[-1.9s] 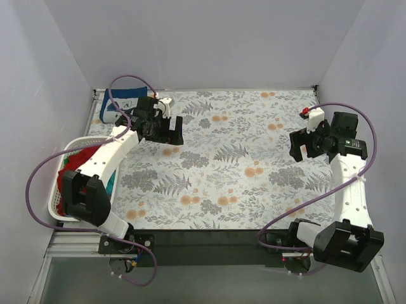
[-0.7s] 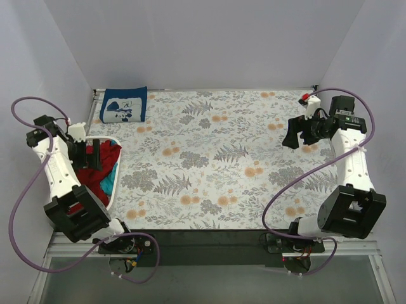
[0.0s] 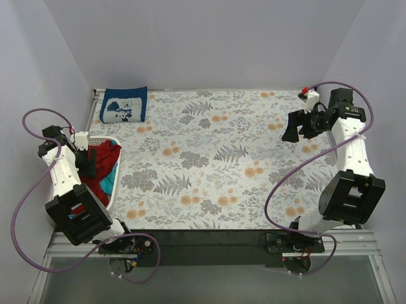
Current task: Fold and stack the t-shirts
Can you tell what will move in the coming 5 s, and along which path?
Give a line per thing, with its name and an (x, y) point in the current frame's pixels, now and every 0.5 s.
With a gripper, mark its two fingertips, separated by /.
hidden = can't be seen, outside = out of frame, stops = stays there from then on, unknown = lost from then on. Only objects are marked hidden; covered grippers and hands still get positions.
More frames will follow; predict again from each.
dark red t-shirt: (94, 170) (105, 158) (164, 103) (218, 113) (229, 143) (229, 143) (229, 143) (230, 143) (232, 130) (239, 93) (220, 121)
robot's left gripper: (77, 177)/(94, 176) (75, 145)/(77, 145) (114, 58)/(116, 59) (182, 69)/(191, 71) (176, 139)/(188, 143) (191, 133)/(203, 138) (189, 131)/(203, 137) (190, 134)/(191, 134) (181, 109)/(182, 110) (180, 46)/(181, 46) (158, 105)/(160, 106)
robot's right gripper: (283, 138)/(299, 133) (282, 138)/(298, 133) (281, 138)/(297, 134) (284, 138)/(300, 132) (270, 148)/(284, 140) (264, 141)/(276, 135) (260, 142)/(273, 136) (264, 134)/(264, 134) (288, 107)/(288, 107) (336, 58)/(336, 58) (287, 137)/(288, 136)

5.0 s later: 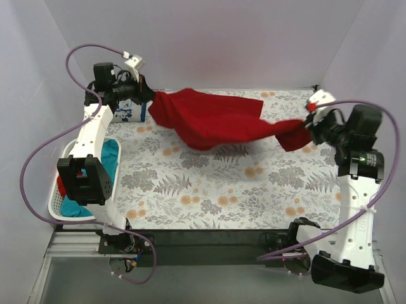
dark red t-shirt: (221, 119) (213, 144) (213, 144) (218, 155) (216, 165) (216, 166) (219, 176) (220, 179) stops
robot's left gripper: (158, 95)/(158, 95) (140, 130)/(148, 131) (176, 158)/(183, 161) (180, 163)/(188, 164) (168, 148)/(178, 150) (171, 151)/(180, 154) (167, 158)/(176, 161) (162, 149)/(171, 151) (161, 152)/(171, 155) (161, 154)/(171, 156) (160, 158)/(170, 160)
robot's right gripper: (303, 121)/(303, 121) (257, 147)/(264, 132) (243, 132)/(245, 129) (258, 178)/(259, 177) (247, 131)/(248, 128) (254, 146)/(256, 144) (275, 195)/(276, 193) (279, 134)/(284, 131) (268, 138)/(274, 136) (264, 141)/(264, 141) (244, 160)/(245, 158)

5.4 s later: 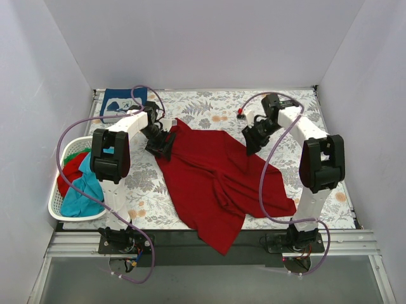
dark red t-shirt: (218, 181) (218, 181) (218, 181) (218, 181) (218, 181) (218, 181) (218, 181) (218, 181) (218, 181) (221, 173) (224, 165)
robot's left gripper: (160, 158)/(170, 160) (161, 156)/(171, 158) (161, 156)/(171, 158) (161, 156)/(171, 158) (163, 150)/(173, 152) (145, 128)/(156, 127) (143, 133)/(152, 133) (145, 137)/(152, 137) (151, 135)/(155, 135) (152, 138)/(153, 138) (145, 105)/(146, 105)
robot's right gripper: (246, 155)/(250, 151) (242, 156)/(247, 153) (240, 161)/(245, 159) (239, 162)/(243, 161) (241, 162)/(241, 162) (251, 154)/(251, 154) (256, 153)/(256, 153) (257, 151)/(257, 151) (259, 150)/(259, 150) (259, 149)/(259, 149) (288, 108)/(288, 108)

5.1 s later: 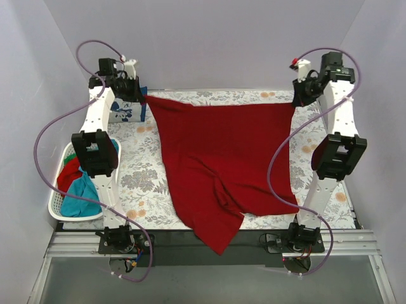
dark red t-shirt: (224, 163) (230, 105) (222, 83) (219, 128) (221, 173) (222, 179) (223, 176) (224, 176) (225, 180) (225, 184) (226, 186)
robot's left gripper: (144, 100)/(145, 100) (131, 46)/(133, 46) (71, 20)/(74, 21) (1, 22)/(4, 22) (123, 91)/(125, 91) (167, 111)/(168, 112) (168, 104)/(169, 104) (179, 113)/(180, 113) (175, 131)/(176, 132) (176, 156)/(177, 157) (172, 160)/(173, 160)
robot's right gripper: (292, 105)/(292, 105) (320, 50)/(320, 50) (380, 35)/(380, 35) outside (315, 106)/(315, 106) (294, 119)/(294, 119) (293, 108)/(293, 108) (293, 110)/(293, 110) (297, 113)/(297, 113) (296, 129)/(296, 129) (300, 130)/(300, 130)

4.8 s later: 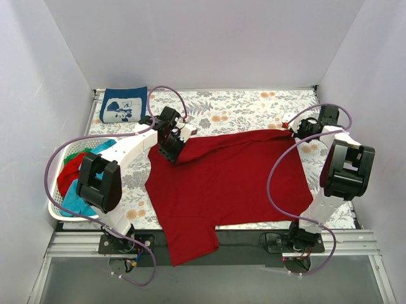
dark red t-shirt: (225, 186) (226, 187) (226, 188) (226, 188) (226, 189) (226, 189) (226, 189) (226, 189) (229, 180) stops
robot's left gripper: (175, 163)/(176, 163) (169, 155)/(170, 155) (168, 162)/(169, 162) (169, 164)/(169, 164) (159, 152)/(167, 156) (151, 145)/(157, 146) (151, 139)/(158, 140) (155, 145)/(160, 145) (156, 140)/(157, 140) (155, 130)/(161, 130) (170, 164)/(177, 168)
robot's right gripper: (296, 133)/(296, 133) (303, 127)/(303, 127) (299, 145)/(299, 145) (304, 140)/(304, 140) (306, 147)/(309, 139) (297, 131)/(300, 125) (286, 136)/(288, 131) (285, 138)/(286, 136) (289, 130)/(289, 130) (285, 128)/(290, 121) (223, 124)/(225, 118)

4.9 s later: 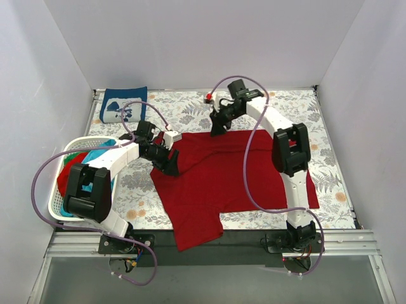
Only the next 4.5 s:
dark red t-shirt: (230, 178) (230, 178) (230, 178) (230, 178) (230, 178) (230, 178) (230, 179) (230, 179) (229, 174) (226, 170)
robot's left gripper: (172, 169)/(179, 174) (174, 167)/(181, 173) (175, 170)/(181, 175) (177, 175)/(179, 176) (179, 172)/(179, 173) (180, 177)/(181, 178) (176, 175)/(182, 179) (169, 145)/(174, 146) (165, 140)/(169, 140) (168, 130)/(174, 131)
robot's right gripper: (211, 135)/(212, 130) (198, 146)/(200, 139) (196, 148)/(197, 146) (198, 151)/(198, 151) (200, 141)/(200, 141) (205, 149)/(205, 149) (209, 154)/(210, 149) (257, 133)/(258, 131) (272, 138)/(273, 136) (270, 131)/(273, 129)

